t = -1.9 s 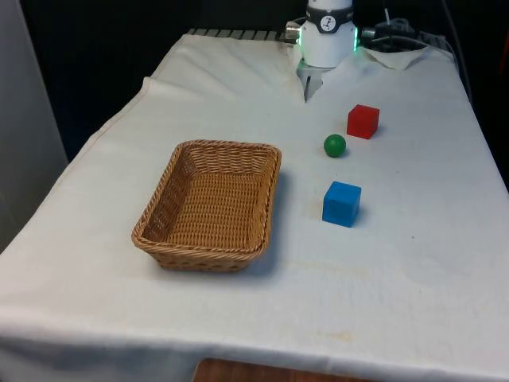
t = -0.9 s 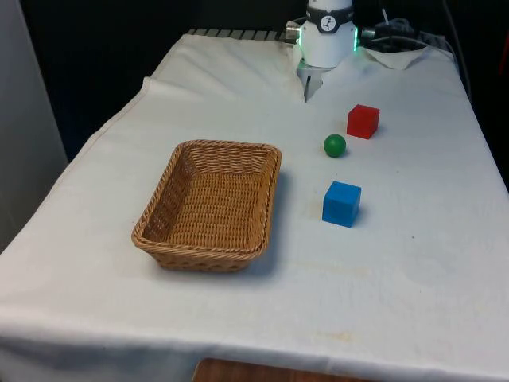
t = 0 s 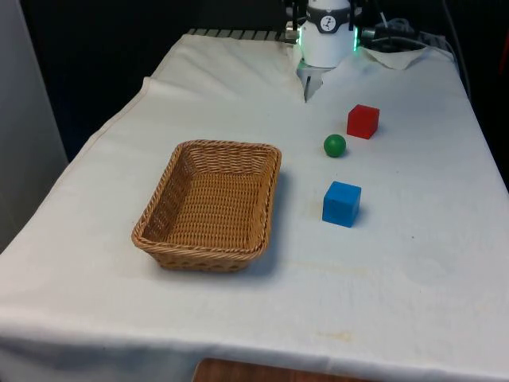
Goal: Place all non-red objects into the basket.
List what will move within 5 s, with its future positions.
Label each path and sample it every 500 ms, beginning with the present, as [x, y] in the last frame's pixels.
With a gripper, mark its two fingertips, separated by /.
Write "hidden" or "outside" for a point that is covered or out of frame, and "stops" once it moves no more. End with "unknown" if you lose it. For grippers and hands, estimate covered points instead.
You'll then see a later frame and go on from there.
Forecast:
green ball: [335, 146] [335, 146] [335, 146] [335, 146] [335, 146] [335, 146] [335, 146] [330, 145] [328, 134] [327, 125] [321, 116]
black two-finger gripper: [295, 30]/[351, 31] [299, 53]/[354, 54] [303, 76]/[357, 77] [306, 100]/[357, 102] [306, 117]/[356, 120] [303, 131]/[352, 135] [302, 144]/[349, 148] [308, 152]/[342, 155] [313, 145]/[340, 147] [313, 136]/[340, 138] [307, 127]/[335, 129]

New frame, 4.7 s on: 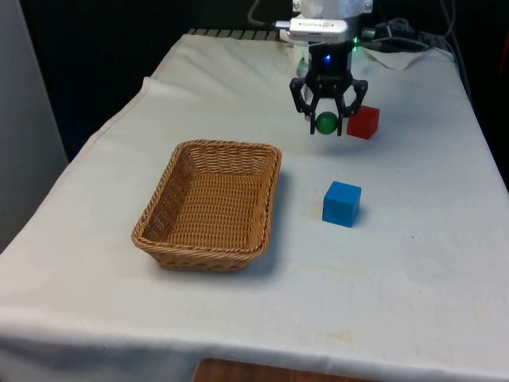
green ball: [326, 123] [318, 111] [309, 98] [299, 91] [275, 105] [250, 119] [238, 142] [234, 159] [242, 168] [251, 177] [253, 177]
black two-finger gripper: [313, 134]/[340, 136] [303, 122]/[331, 124] [294, 110]/[323, 112] [284, 103]/[313, 104] [259, 117]/[289, 119] [234, 130]/[263, 133] [222, 153]/[250, 157] [214, 162]/[248, 167] [216, 152]/[261, 158] [217, 142]/[274, 149] [245, 129]/[305, 133]

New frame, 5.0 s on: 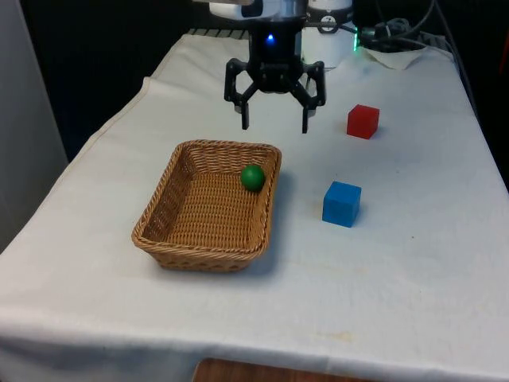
blue cube: [342, 204] [342, 204] [342, 204] [342, 204] [342, 204] [342, 204] [342, 204] [345, 205] [351, 203] [344, 185] [325, 176]
black two-finger gripper: [245, 129]/[305, 133] [267, 134]/[328, 138] [290, 139]/[351, 143] [310, 145]/[371, 150] [321, 159]/[382, 166] [324, 181]/[383, 188] [324, 194]/[382, 203] [326, 203]/[379, 211] [333, 204]/[368, 209] [325, 187]/[362, 192] [306, 176]/[343, 182]

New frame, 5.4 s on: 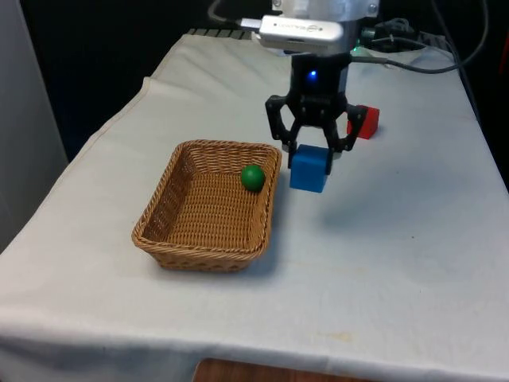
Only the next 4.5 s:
blue cube: [310, 168] [276, 169] [241, 171] [218, 177] [213, 194] [208, 212] stops
black two-finger gripper: [290, 168]/[328, 175] [256, 169]/[293, 176] [222, 169]/[259, 178] [199, 175]/[234, 184] [195, 190]/[227, 200] [185, 193]/[235, 203] [188, 183]/[243, 193] [197, 164]/[253, 172] [209, 134]/[268, 138] [219, 111]/[280, 111]

